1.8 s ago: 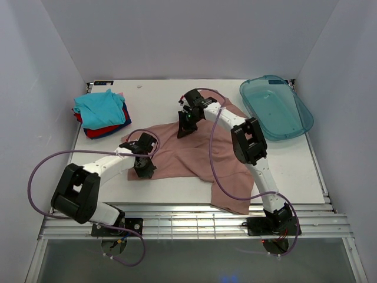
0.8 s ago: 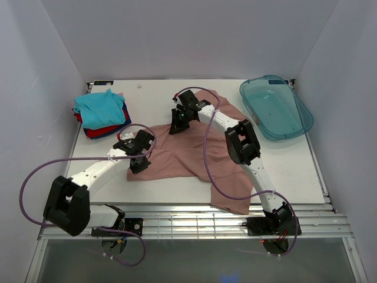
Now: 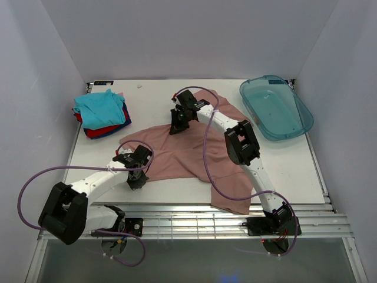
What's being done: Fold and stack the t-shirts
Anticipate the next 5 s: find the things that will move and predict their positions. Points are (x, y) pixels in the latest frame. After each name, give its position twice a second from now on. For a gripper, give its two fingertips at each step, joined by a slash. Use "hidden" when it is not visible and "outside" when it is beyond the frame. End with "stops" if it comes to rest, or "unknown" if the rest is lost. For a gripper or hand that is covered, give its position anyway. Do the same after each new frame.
robot's left gripper: (140, 186)/(140, 186) (141, 166)/(141, 166) (142, 175)/(142, 175) (143, 181)/(143, 181) (148, 187)/(148, 187) (151, 193)/(151, 193) (171, 195)/(171, 195) (164, 153)/(164, 153) (168, 159)/(168, 159) (148, 157)/(148, 157) (149, 138)/(151, 137)
robot's right gripper: (171, 133)/(172, 133) (172, 133)/(172, 133) (172, 133)/(172, 133) (173, 133)/(173, 133) (174, 130)/(174, 130) (179, 123)/(179, 123) (179, 116)/(183, 117) (217, 91)/(217, 91) (234, 143)/(234, 143) (241, 148)/(241, 148) (246, 164)/(250, 164)

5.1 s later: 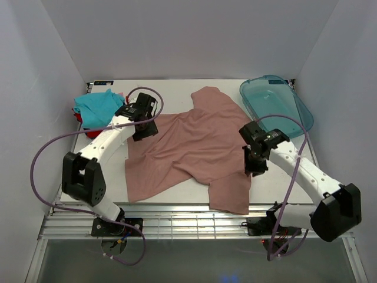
robot's left gripper: (141, 139)/(153, 135) (127, 183)/(141, 175) (126, 203)/(138, 194) (127, 202)/(138, 194) (135, 197)/(137, 196) stops
robot's right gripper: (247, 174)/(252, 174) (245, 197)/(252, 197) (239, 201)/(245, 200) (235, 199)/(242, 199) (244, 209)/(250, 209) (244, 208)/(251, 208) (241, 208)/(250, 208) (241, 209)/(242, 209) (233, 192)/(242, 191) (244, 194)/(254, 195) (240, 196)/(242, 197)

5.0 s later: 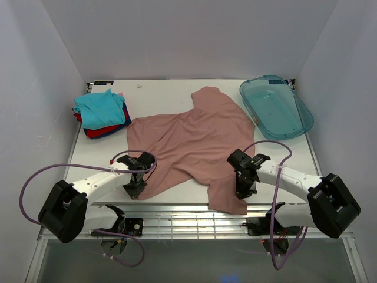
dusty pink t-shirt: (197, 149) (198, 148) (198, 147) (197, 144) (197, 147) (197, 145) (197, 140) (196, 138) (197, 136) stops
robot's left gripper: (136, 195)/(136, 195) (136, 184)/(136, 184) (132, 174)/(132, 174) (132, 177)/(132, 177) (133, 186)/(133, 186) (137, 176)/(137, 176) (136, 164)/(136, 164) (128, 164)/(128, 164) (129, 163)/(129, 163) (124, 139)/(137, 129) (138, 149)/(154, 140)
robot's right gripper: (240, 197)/(241, 197) (244, 189)/(244, 189) (248, 178)/(248, 178) (246, 161)/(247, 161) (249, 174)/(249, 174) (243, 160)/(244, 161) (250, 145)/(251, 145) (251, 140)/(252, 140) (250, 140)/(251, 140) (248, 125)/(255, 124) (240, 142)/(248, 142)

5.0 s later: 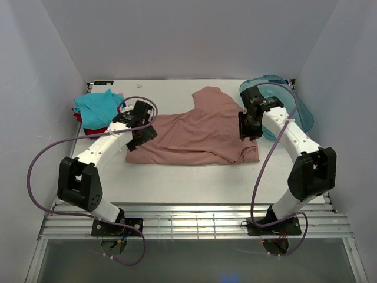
robot's left gripper: (135, 148)/(150, 138) (146, 164)/(161, 156) (142, 172)/(158, 164) (141, 173)/(157, 164) (141, 171)/(156, 163) (145, 160)/(161, 151) (142, 171)/(158, 163) (145, 171)/(161, 163) (152, 165)/(168, 159) (155, 162)/(172, 156) (155, 161)/(172, 155)
robot's right gripper: (242, 139)/(250, 139) (232, 155)/(238, 154) (231, 158)/(235, 158) (232, 161)/(233, 161) (222, 125)/(223, 125) (227, 157)/(235, 155) (231, 160)/(233, 160) (229, 160)/(234, 159) stops

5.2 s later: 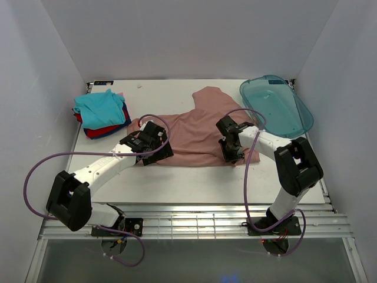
robot's left gripper: (155, 161)/(172, 155) (155, 161)/(172, 155) (156, 162)/(173, 156) (157, 163)/(173, 156) (157, 154)/(174, 148) (158, 151)/(175, 146) (158, 149)/(175, 145) (158, 150)/(175, 146) (158, 151)/(175, 147) (154, 150)/(172, 145) (133, 160)/(150, 152)
robot's right gripper: (229, 163)/(233, 162) (232, 165)/(233, 164) (223, 137)/(224, 137) (218, 127)/(219, 126) (231, 120)/(238, 118) (236, 141)/(243, 140) (235, 141)/(240, 140) (239, 137)/(239, 137) (238, 114)/(239, 114) (241, 114)/(250, 112) (243, 136)/(251, 135)

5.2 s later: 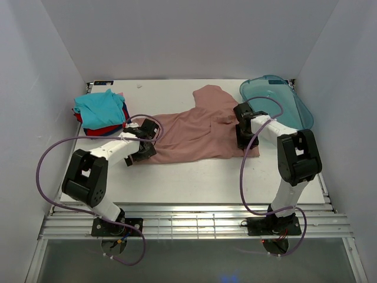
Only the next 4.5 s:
dusty pink t-shirt: (197, 130) (199, 134) (201, 137) (201, 137) (201, 137) (202, 141) (204, 149) stops
robot's left gripper: (130, 164)/(147, 157) (128, 166)/(144, 158) (126, 173)/(142, 163) (133, 155)/(136, 153) (140, 161)/(140, 161) (138, 163)/(138, 163) (132, 169)/(132, 169) (136, 132)/(151, 127) (131, 123)/(146, 119) (132, 126)/(147, 122)
robot's right gripper: (243, 148)/(252, 147) (248, 155)/(257, 154) (255, 165)/(263, 165) (251, 149)/(252, 149) (242, 157)/(243, 157) (245, 168)/(245, 168) (248, 176)/(249, 176) (228, 113)/(237, 112) (232, 111)/(240, 111) (236, 109)/(244, 108)

